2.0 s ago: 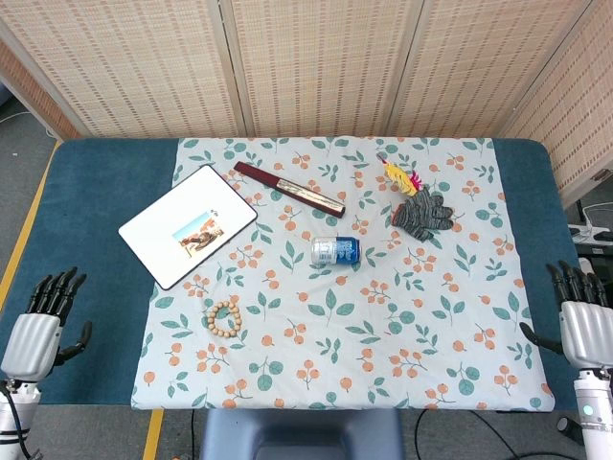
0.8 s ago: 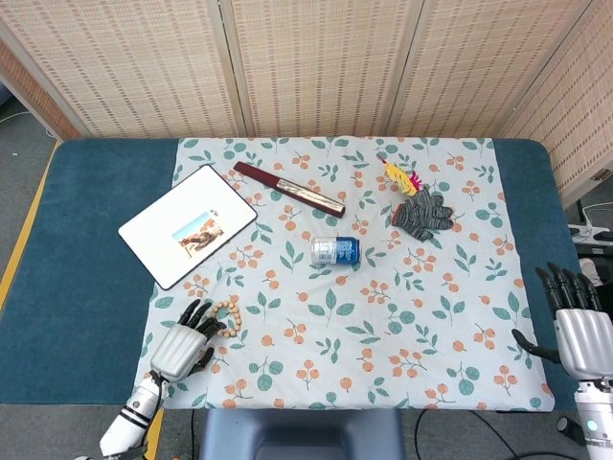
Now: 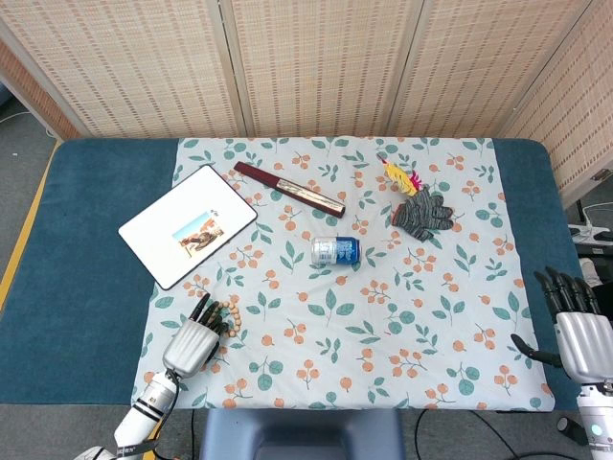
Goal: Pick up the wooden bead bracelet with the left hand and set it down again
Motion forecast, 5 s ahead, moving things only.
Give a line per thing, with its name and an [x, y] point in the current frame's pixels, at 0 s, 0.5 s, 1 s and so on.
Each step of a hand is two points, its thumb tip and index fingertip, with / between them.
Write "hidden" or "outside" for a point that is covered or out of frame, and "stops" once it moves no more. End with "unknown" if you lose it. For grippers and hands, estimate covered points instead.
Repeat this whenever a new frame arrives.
wooden bead bracelet: [224, 319] [224, 319] [212, 316] [171, 259] [140, 245] [163, 241] [177, 240] [171, 248] [175, 256] [180, 258] [181, 259]
left robot hand: [217, 345]/[227, 327] [219, 341]/[229, 326] [212, 326]/[217, 313] [182, 265]/[180, 244] [133, 254]/[142, 244] [159, 241]/[177, 245] [168, 243]/[186, 248] [161, 244]/[180, 251] [161, 241]/[181, 255] [167, 246]/[182, 261] [172, 248]/[184, 262]
right robot hand: [512, 335]/[535, 272] [512, 336]/[534, 273] [512, 336]/[536, 273] [511, 337]/[533, 273] [511, 337]/[533, 274] [506, 338]/[526, 276] [503, 339]/[522, 277] [502, 340]/[521, 278] [505, 338]/[525, 277] stops

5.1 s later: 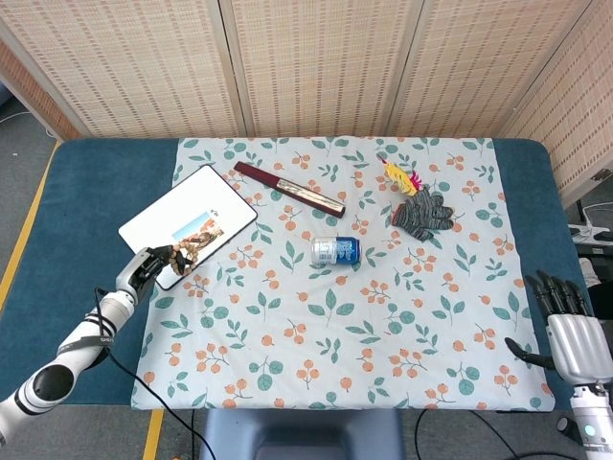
wooden bead bracelet: [181, 260] [189, 261] [196, 264] [194, 264] [189, 263] [193, 266] [196, 271] [195, 273] stops
left robot hand: [172, 248]/[185, 263] [176, 250]/[190, 265] [182, 255]/[194, 274] [184, 253]/[198, 272] [183, 251]/[197, 269] [179, 250]/[200, 273] [185, 259]/[201, 278] [186, 261]/[200, 278] [189, 263]/[201, 281] stops
right robot hand: [507, 338]/[527, 276] [510, 337]/[533, 275] [515, 332]/[542, 267] [515, 333]/[543, 269] [511, 336]/[535, 273] [511, 337]/[536, 273] [512, 337]/[538, 273] stops

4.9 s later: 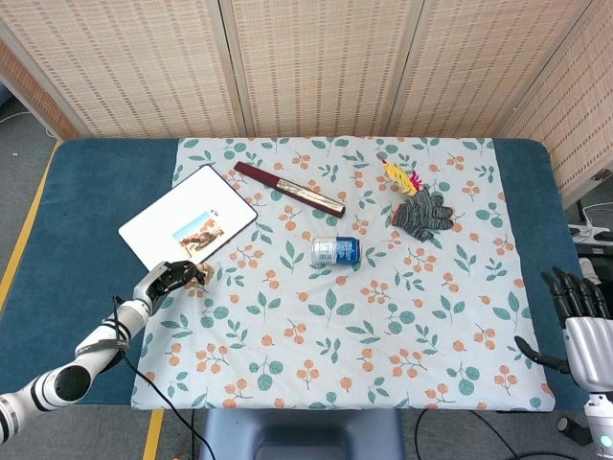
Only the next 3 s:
wooden bead bracelet: [199, 275] [201, 274] [203, 272] [200, 270] [201, 281] [215, 295] [215, 295]
left robot hand: [190, 264]/[203, 282] [192, 263]/[206, 281] [195, 262]/[210, 281] [191, 259]/[205, 280] [186, 294]/[211, 286] [190, 305]/[212, 290] [183, 304]/[188, 260]

